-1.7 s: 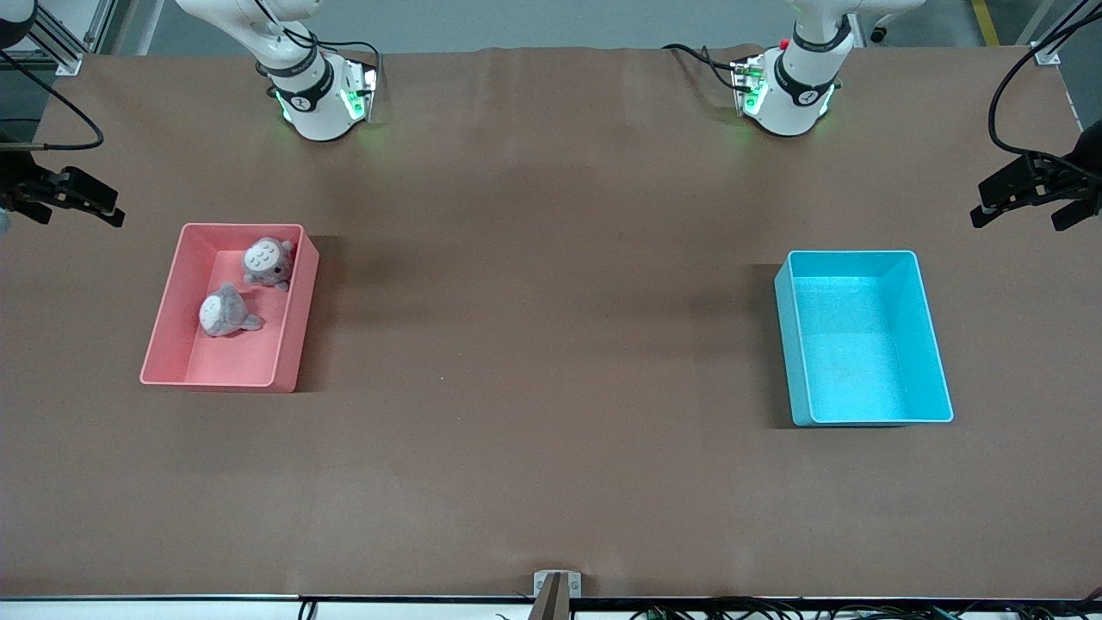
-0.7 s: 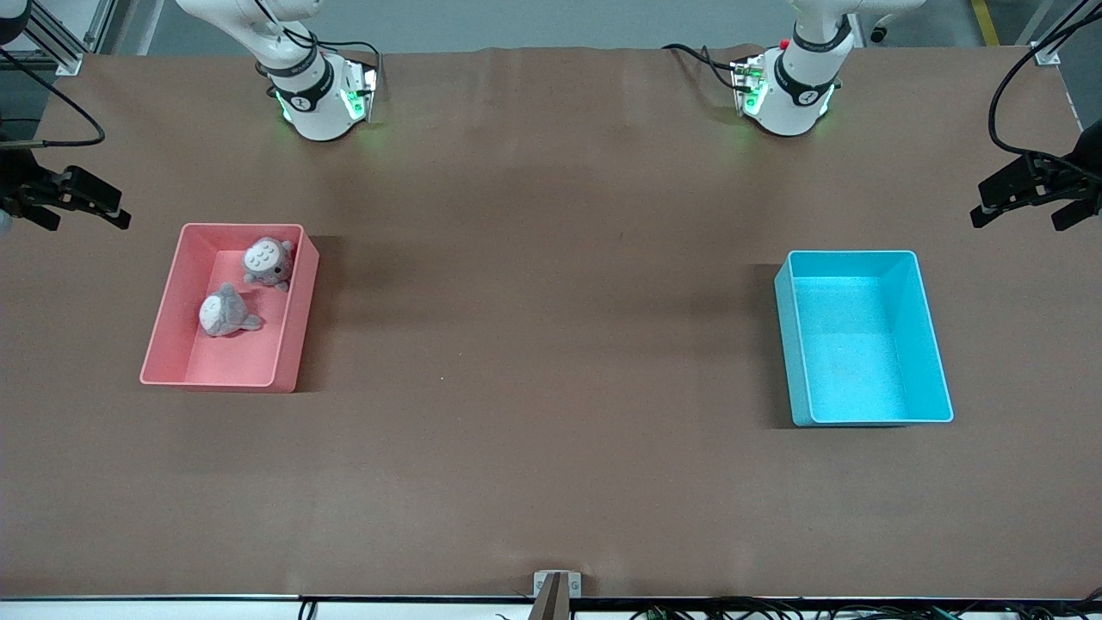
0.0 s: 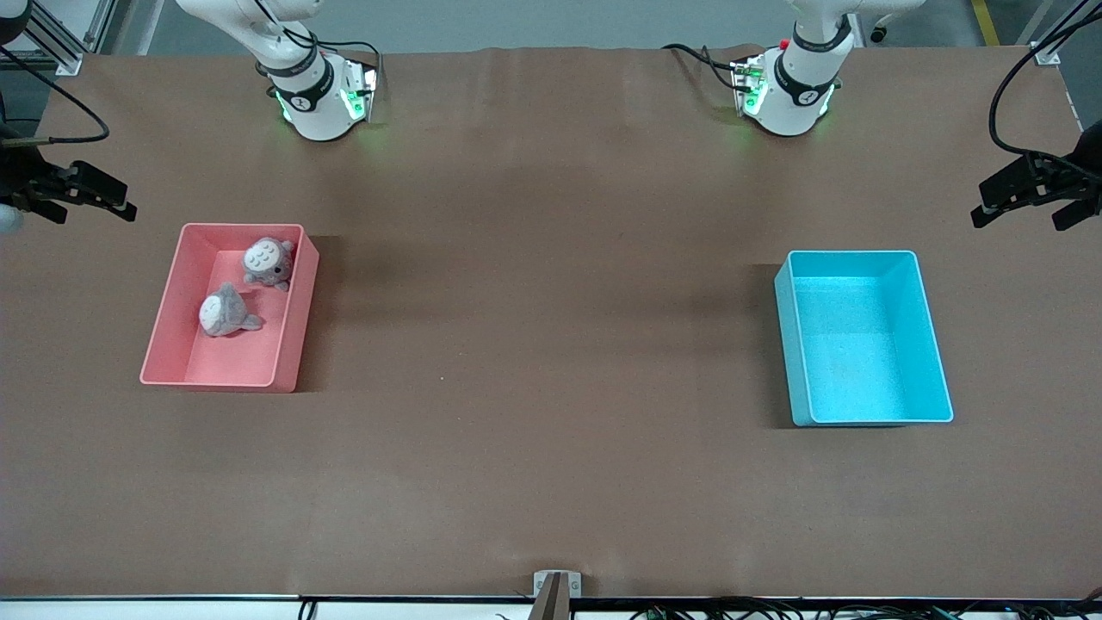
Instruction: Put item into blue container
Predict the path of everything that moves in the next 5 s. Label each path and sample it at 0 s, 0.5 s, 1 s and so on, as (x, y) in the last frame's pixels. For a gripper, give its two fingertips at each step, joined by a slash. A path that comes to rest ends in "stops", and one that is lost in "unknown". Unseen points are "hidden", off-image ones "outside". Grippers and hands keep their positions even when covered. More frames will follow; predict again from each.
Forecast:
robot's right gripper: (68, 218)/(132, 216) (67, 219)/(132, 217) (66, 220)/(130, 217) (68, 236)/(130, 235) (83, 287)/(139, 290) (136, 312)/(185, 316) (169, 321)/(215, 325) (182, 325)/(225, 330) (188, 328)/(230, 333) (212, 314)/(251, 321) (219, 310)/(258, 318)

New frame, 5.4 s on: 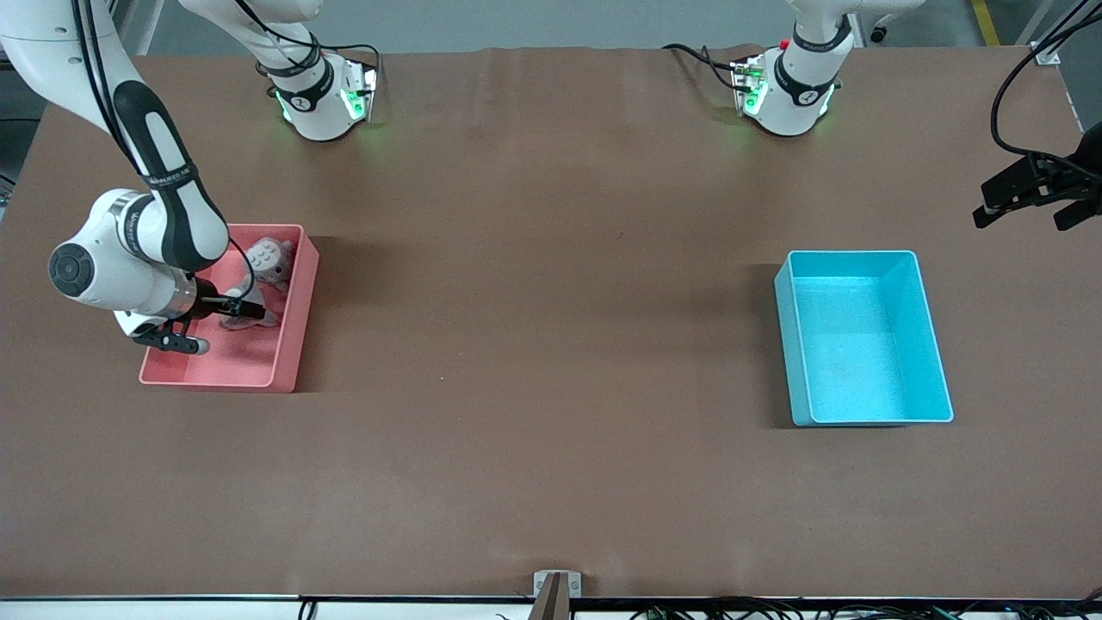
gray plush toy: (246, 307) (246, 307) (247, 307) (248, 307) (250, 307) (248, 305) (223, 306) (221, 305) (330, 302) (434, 303) (507, 312)
robot's right gripper: (221, 305)/(260, 313) (223, 303)/(262, 310) (226, 302)/(263, 309) (232, 301)/(262, 307) (237, 302)/(260, 306) (241, 303)/(254, 305) (215, 305)/(229, 307) (211, 303)/(225, 308) (319, 298)/(333, 307) (430, 294)/(443, 304) (507, 305)/(517, 315)

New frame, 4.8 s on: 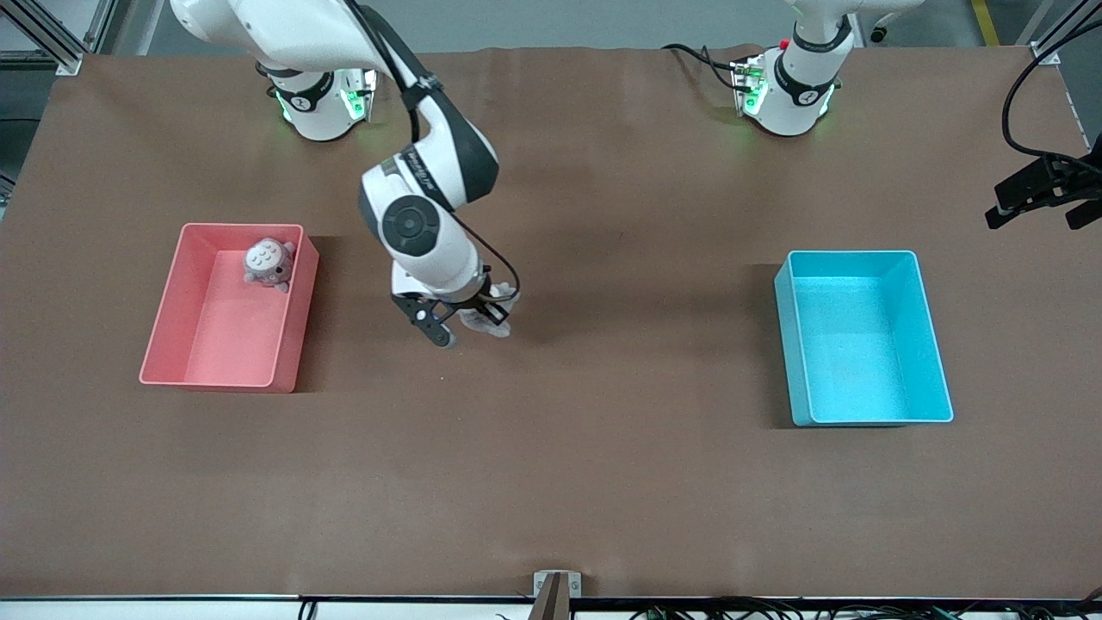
gray plush toy: (491, 312) (535, 313) (540, 317) (535, 324) stops
robot's left gripper: (991, 223)/(1066, 223) (940, 237)/(1011, 241) (893, 253)/(959, 258) (852, 271)/(916, 273) (806, 285)/(866, 286) (690, 300)/(748, 298) (572, 304)/(625, 307) (523, 312)/(570, 320) (519, 320)/(564, 328) stops
robot's right gripper: (485, 303)/(496, 313) (528, 303)/(538, 313) (536, 308)/(545, 317) (517, 308)/(549, 334) (457, 326)/(498, 349) (315, 308)/(366, 324) (212, 274)/(264, 282) (206, 273)/(254, 279) (223, 272)/(268, 278) (220, 267)/(262, 274) (231, 261)/(273, 268)

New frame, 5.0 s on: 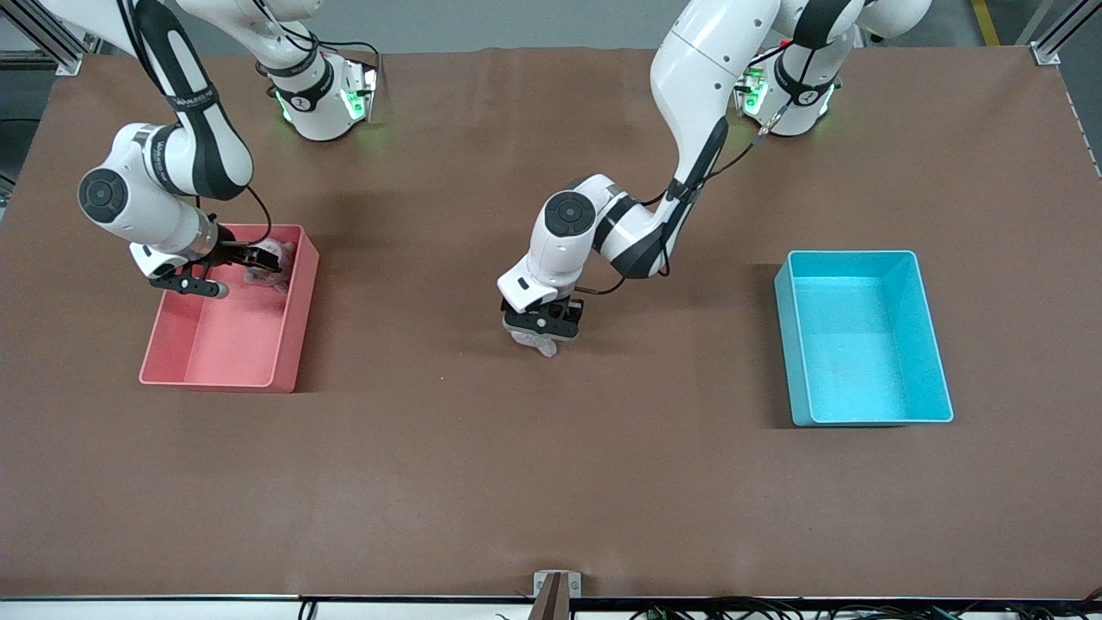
gray plush toy: (535, 325) (535, 327) (556, 334) (650, 330) (793, 318) (853, 329) (856, 348) (860, 353) (867, 354) (875, 352) (880, 351)
gray plush toy: (267, 262) (267, 262) (266, 263) (265, 263) (264, 263) (261, 266) (248, 270) (256, 275) (345, 293) (457, 316) (532, 333)
robot's left gripper: (515, 319)/(555, 327) (519, 322)/(542, 326) (524, 331)/(538, 333) (625, 315)/(641, 315) (778, 306)/(796, 307) (869, 322)/(887, 322) (846, 344)/(865, 344) (844, 348)/(886, 348) (848, 344)/(899, 343) (830, 319)/(885, 319) (723, 299)/(777, 297)
robot's right gripper: (232, 261)/(273, 267) (237, 259)/(277, 266) (242, 257)/(281, 264) (244, 256)/(283, 263) (250, 259)/(280, 264) (258, 263)/(272, 265) (241, 267)/(252, 269) (232, 269)/(244, 273) (367, 277)/(378, 283) (487, 303)/(496, 311) (530, 321)/(537, 329)

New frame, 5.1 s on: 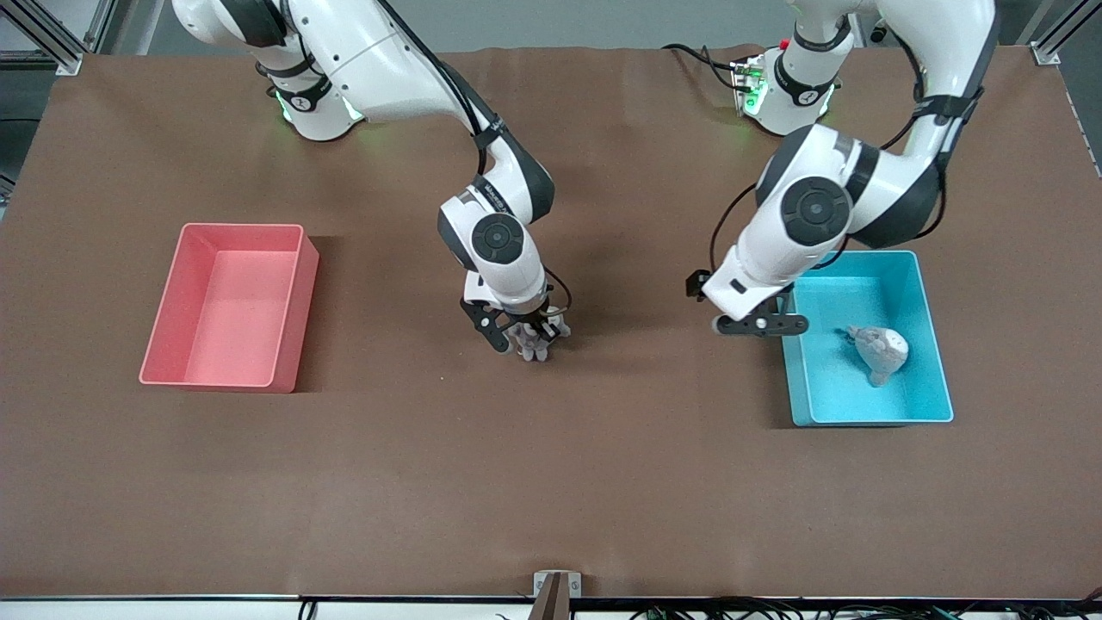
gray plush toy: (535, 334) (541, 341) (539, 341) (538, 342) (535, 343) (535, 343) (535, 343) (534, 343) (535, 345) (568, 345) (653, 344)
robot's left gripper: (703, 297)/(756, 296) (660, 307)/(712, 305) (625, 315)/(676, 309) (562, 317)/(610, 307) (523, 330)/(568, 319) (518, 340)/(561, 329) (517, 343)/(559, 332) (516, 337)/(549, 329) (525, 337)/(537, 334) (551, 343)/(560, 340) (657, 333)/(667, 330)
robot's right gripper: (535, 323)/(542, 331) (526, 327)/(550, 353) (426, 340)/(468, 367) (248, 345)/(303, 356) (108, 330)/(168, 334) (78, 329)/(140, 333) (94, 311)/(157, 311) (72, 279)/(137, 281) (55, 254)/(122, 256) (48, 236)/(115, 238) (45, 232)/(113, 234)

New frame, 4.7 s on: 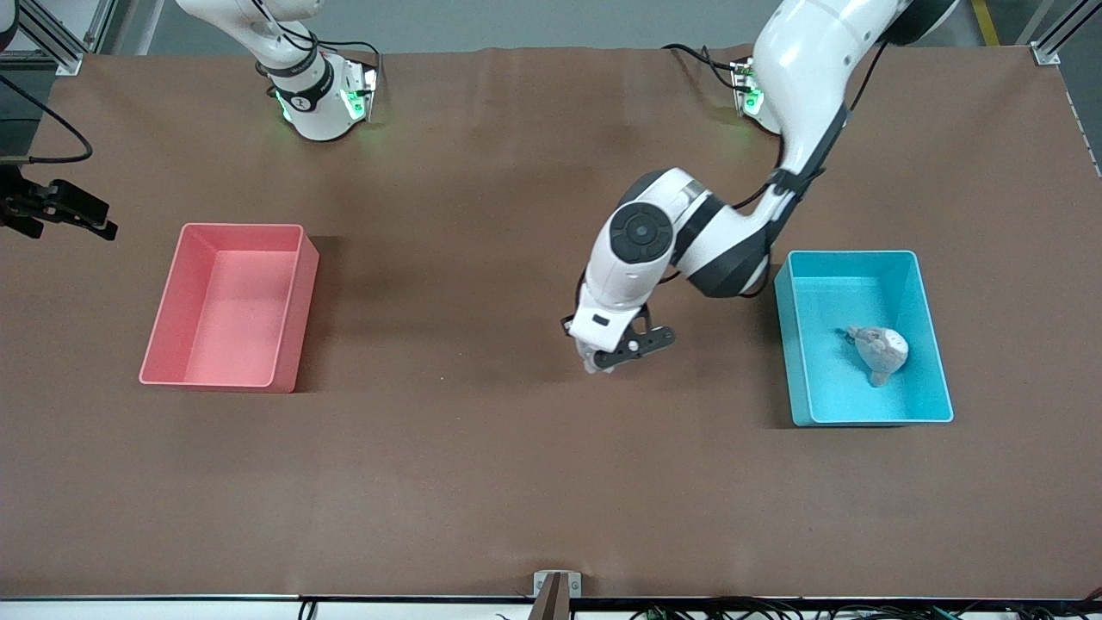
gray plush toy: (596, 344) (706, 344) (816, 344) (849, 346) (837, 349) stops
robot's left gripper: (589, 334)/(598, 331) (741, 327)/(751, 325) (857, 323)/(868, 322) (838, 333)/(848, 332) (828, 341)/(847, 340) (837, 340)/(887, 337) (890, 299)/(948, 296) (970, 255)/(1042, 251) (983, 242)/(1056, 238) (985, 239)/(1059, 234) (992, 233)/(1068, 228)

